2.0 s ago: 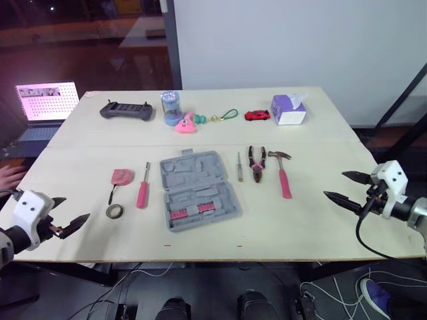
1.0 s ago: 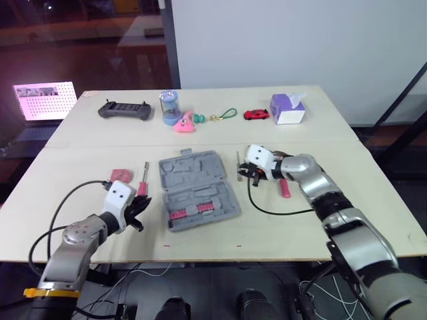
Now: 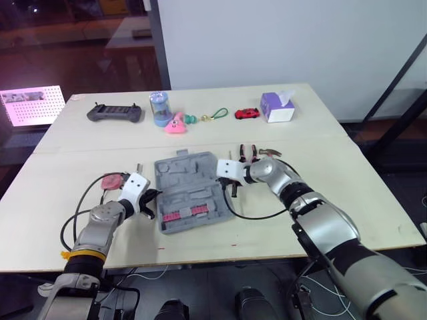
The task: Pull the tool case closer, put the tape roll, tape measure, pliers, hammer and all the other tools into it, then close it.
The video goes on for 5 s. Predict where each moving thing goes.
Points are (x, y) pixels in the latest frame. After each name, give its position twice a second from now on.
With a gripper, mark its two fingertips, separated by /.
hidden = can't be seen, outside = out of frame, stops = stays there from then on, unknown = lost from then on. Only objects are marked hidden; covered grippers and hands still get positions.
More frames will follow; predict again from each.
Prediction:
grey tool case: (193, 192) (194, 203) (199, 206) (202, 205) (202, 208) (202, 210) (202, 217) (202, 225) (203, 229) (205, 231) (206, 231)
black tape roll: hidden (107, 215) (109, 214) (111, 213) (111, 213) (111, 213) (111, 213) (111, 213) (112, 213) (115, 211) (116, 211)
pink tape measure: (112, 181) (113, 181) (116, 179) (118, 179) (118, 179) (118, 179) (118, 179) (119, 178) (119, 178) (122, 177) (124, 176)
left gripper: (160, 191)/(163, 192) (160, 201)/(162, 202) (165, 204)/(168, 205) (169, 203)/(172, 205) (167, 205)/(169, 206) (168, 205)/(170, 207) (169, 211)/(172, 212) (166, 218)/(168, 219) (160, 223)/(163, 225) (117, 216)/(131, 223) (70, 207)/(96, 219)
right gripper: (218, 179)/(216, 181) (220, 192)/(218, 194) (226, 197)/(224, 198) (230, 197)/(228, 199) (235, 199)/(233, 201) (234, 202)/(232, 204) (232, 210)/(230, 211) (236, 215)/(234, 217) (241, 216)/(238, 219) (282, 206)/(274, 217) (332, 196)/(317, 212)

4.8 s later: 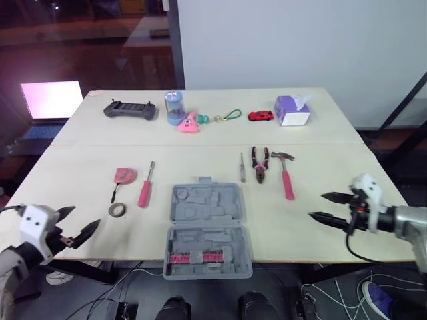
black tape roll: (117, 210) (115, 211) (114, 211) (119, 209) (119, 209) (117, 209) (118, 209) (118, 209) (119, 209) (119, 208) (127, 205)
left gripper: (75, 207)/(101, 219) (61, 209)/(88, 218) (77, 206)/(105, 218) (75, 226)/(107, 233) (79, 218)/(111, 223) (110, 203)/(130, 205) (118, 201)/(139, 203) (120, 205)/(127, 205) (121, 203)/(128, 206) (123, 204)/(131, 206) (129, 202)/(134, 204)
right gripper: (321, 195)/(308, 213) (350, 197)/(332, 210) (288, 184)/(280, 207) (251, 172)/(251, 200) (244, 171)/(243, 198) (236, 173)/(234, 202) (236, 171)/(233, 199) (238, 169)/(234, 197) (239, 168)/(235, 195) (238, 167)/(233, 195) (236, 168)/(231, 195)

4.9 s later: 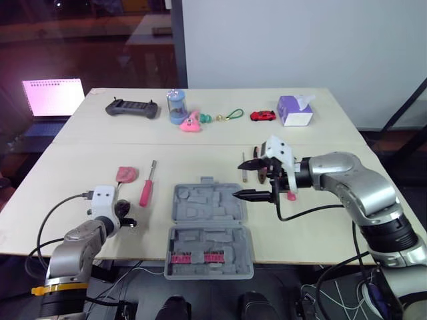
black tape roll: (122, 207) (147, 200) (171, 193) (180, 192) stops
left gripper: (124, 203)/(129, 205) (149, 197)/(153, 200) (174, 191)/(177, 195) (184, 190)/(186, 195) (184, 191)/(187, 196) (180, 180)/(183, 188) (181, 179)/(185, 189) (185, 189)/(189, 195) (178, 186)/(182, 195) (109, 191)/(129, 204) (122, 187)/(141, 204)
right gripper: (237, 167)/(232, 194) (233, 171)/(227, 198) (230, 174)/(221, 201) (226, 174)/(217, 202) (226, 174)/(216, 201) (225, 174)/(216, 201) (225, 174)/(216, 201) (225, 173)/(216, 201) (232, 174)/(222, 200) (298, 175)/(280, 192) (285, 168)/(267, 185)

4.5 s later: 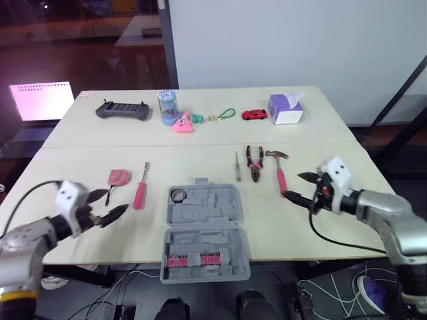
pink tape measure: (119, 177) (120, 177) (122, 176) (121, 177) (123, 176) (124, 176) (123, 176) (122, 176) (120, 181) (114, 204) (109, 226)
left gripper: (109, 191)/(129, 204) (122, 187)/(141, 204) (134, 183)/(153, 205) (147, 176)/(166, 199) (84, 206)/(115, 212) (70, 207)/(101, 207) (89, 193)/(114, 193) (107, 188)/(123, 188) (115, 191)/(120, 191) (109, 214)/(112, 215) (101, 237)/(104, 238)
right gripper: (298, 175)/(280, 192) (285, 168)/(267, 185) (272, 161)/(254, 178) (255, 155)/(237, 170) (222, 167)/(217, 192) (212, 172)/(212, 202) (219, 171)/(217, 201) (225, 168)/(221, 197) (229, 172)/(224, 201) (230, 183)/(224, 212) (228, 188)/(223, 217)

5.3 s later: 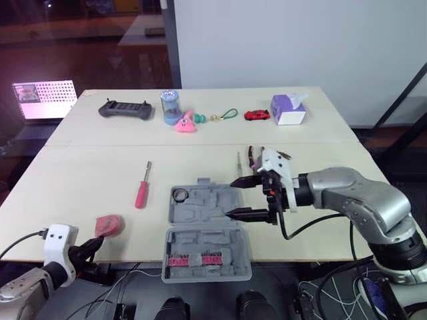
pink tape measure: (109, 225) (108, 226) (108, 226) (108, 225) (106, 216) (142, 199) (172, 196) (183, 198) (190, 200) (241, 207) (260, 209)
left gripper: (101, 236)/(105, 237) (101, 219)/(108, 233) (103, 208)/(113, 232) (109, 215)/(117, 235) (107, 206)/(116, 226) (149, 187)/(155, 211) (177, 184)/(180, 209) (186, 184)/(189, 212) (192, 185)/(195, 214) (162, 188)/(167, 219) (152, 200)/(160, 231)
right gripper: (230, 185)/(224, 213) (229, 187)/(228, 217) (231, 187)/(232, 219) (238, 183)/(238, 214) (242, 182)/(239, 211) (222, 198)/(220, 206) (194, 195)/(203, 206) (190, 194)/(200, 203) (193, 194)/(199, 199) (243, 202)/(247, 204) (262, 205)/(265, 207)

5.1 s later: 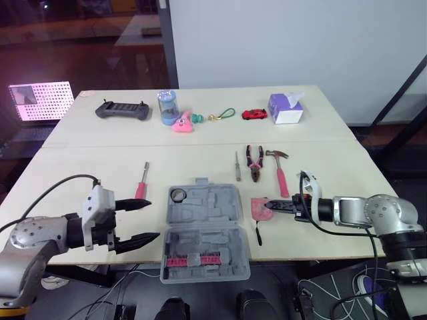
pink tape measure: (262, 209) (262, 209) (268, 220) (272, 225) (273, 225) (273, 225) (273, 222) (270, 217) (251, 208) (232, 198) (224, 193)
left gripper: (151, 203)/(160, 233) (152, 202)/(162, 231) (157, 205)/(165, 235) (161, 206)/(169, 237) (165, 205)/(171, 237) (169, 206)/(175, 237) (164, 206)/(171, 237) (159, 207)/(168, 237) (152, 211)/(163, 240) (145, 215)/(158, 243) (142, 215)/(156, 243)
right gripper: (264, 205)/(268, 207) (262, 205)/(266, 207) (270, 215)/(274, 217) (271, 221)/(278, 226) (295, 210)/(287, 234) (276, 210)/(271, 236) (274, 210)/(269, 233) (269, 208)/(263, 228) (249, 200)/(246, 217) (230, 192)/(229, 207) (224, 186)/(223, 200)

